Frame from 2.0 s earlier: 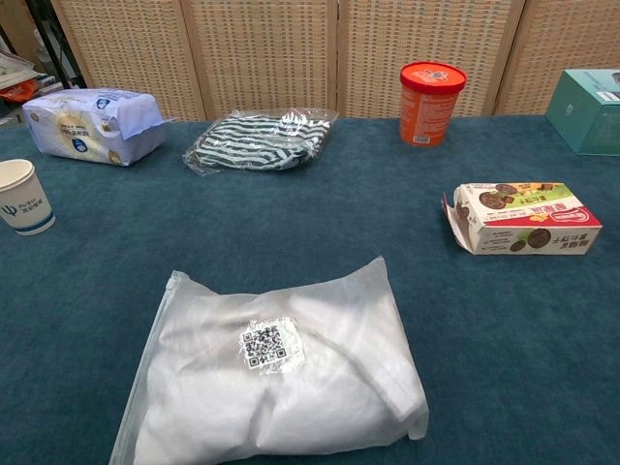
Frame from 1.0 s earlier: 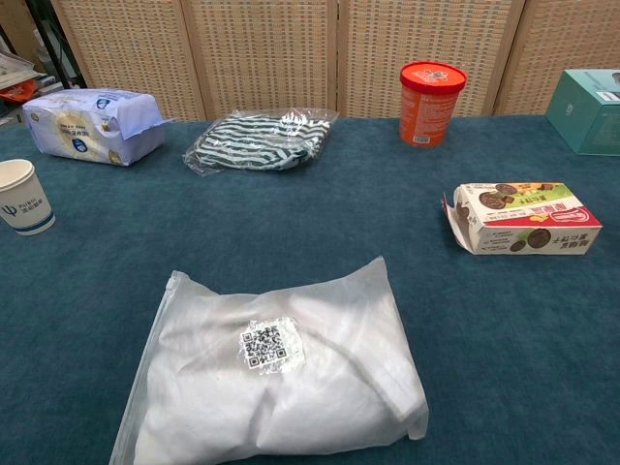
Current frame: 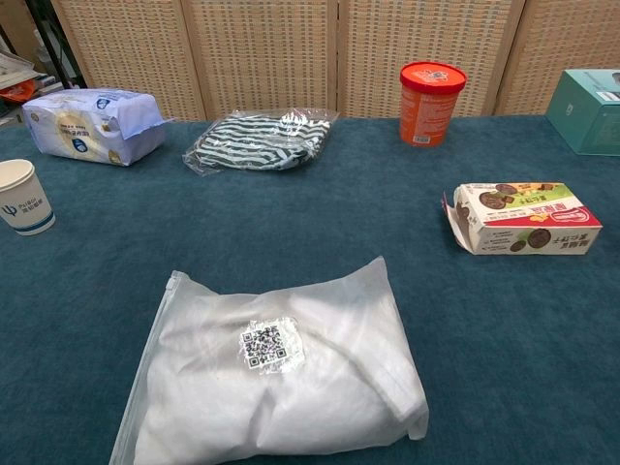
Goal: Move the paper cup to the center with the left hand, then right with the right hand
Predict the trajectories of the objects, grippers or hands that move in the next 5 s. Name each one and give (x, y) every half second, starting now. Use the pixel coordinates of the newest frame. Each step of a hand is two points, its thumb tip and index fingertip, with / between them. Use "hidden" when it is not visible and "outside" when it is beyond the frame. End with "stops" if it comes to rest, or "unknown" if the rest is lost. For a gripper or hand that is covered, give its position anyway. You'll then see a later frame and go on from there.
white paper cup with blue logo: (20, 197) (20, 197) (20, 197) (20, 197) (20, 197) (20, 197) (20, 197) (22, 197) (34, 169) (127, 137) (230, 140)
left robot hand: outside outside outside (0, 186)/(4, 146) (0, 195)/(13, 154) (0, 198)/(16, 159) (0, 198)/(18, 162) (0, 198)/(18, 161) (3, 169)/(26, 129) (93, 135)/(131, 92) (205, 138)/(238, 99)

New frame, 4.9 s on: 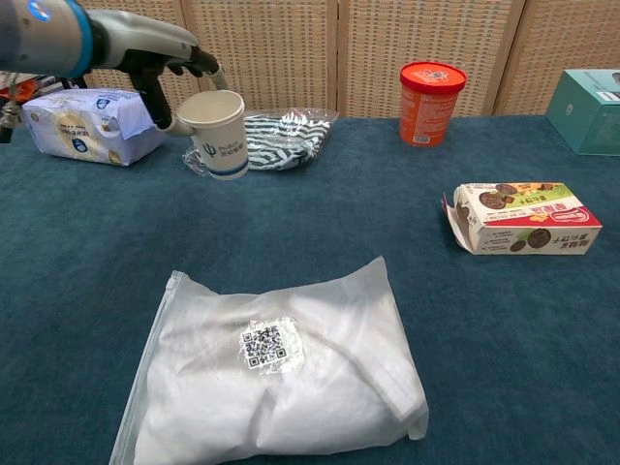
white paper cup with blue logo: (218, 134) (280, 164) (296, 181) (294, 188) stops
left robot hand: (192, 132)/(225, 92) (259, 161)/(289, 125) (275, 180)/(306, 136) (267, 173)/(304, 114) (166, 109)/(200, 22) outside outside outside outside outside outside
right robot hand: outside outside outside outside outside outside (605, 174)/(547, 54) (404, 166)/(347, 73) (331, 184)/(291, 109) (310, 200)/(278, 133) (311, 206)/(282, 145)

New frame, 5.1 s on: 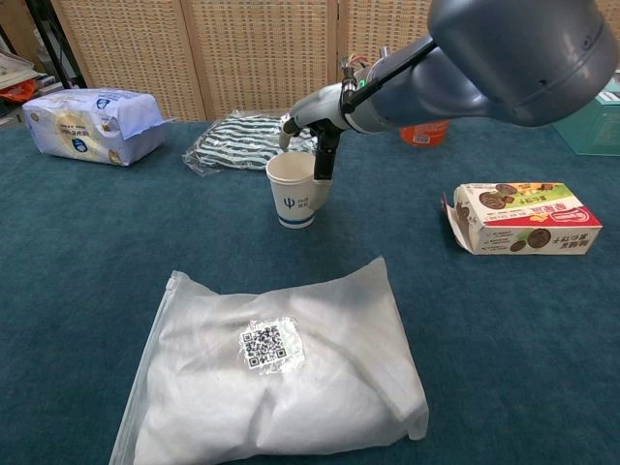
white paper cup with blue logo: (294, 189) (291, 187) (293, 186) (300, 189) (302, 189) (302, 190) (302, 191) (301, 190) (296, 187) (316, 163) (384, 136)
right robot hand: (312, 207)/(284, 147) (306, 210)/(278, 151) (306, 208)/(281, 152) (312, 202)/(292, 153) (316, 202)/(296, 153) (314, 194)/(295, 155) (313, 191)/(296, 154) (310, 192)/(293, 155) (300, 186)/(285, 151) (316, 161)/(302, 128) (385, 133)/(372, 102)

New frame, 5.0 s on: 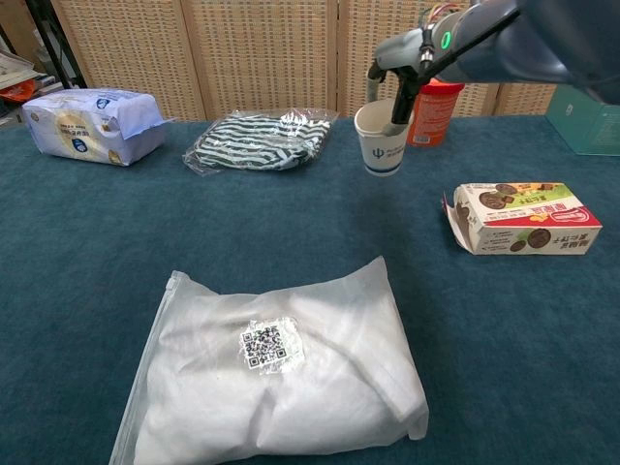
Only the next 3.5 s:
white paper cup with blue logo: (384, 136) (427, 131) (486, 130) (518, 144) (526, 158) (528, 168) stops
right robot hand: (385, 133)/(372, 102) (428, 126)/(418, 97) (489, 124)/(480, 96) (520, 137)/(513, 111) (529, 152)/(522, 127) (532, 165)/(524, 132) (534, 157)/(518, 100) (533, 131)/(506, 63)

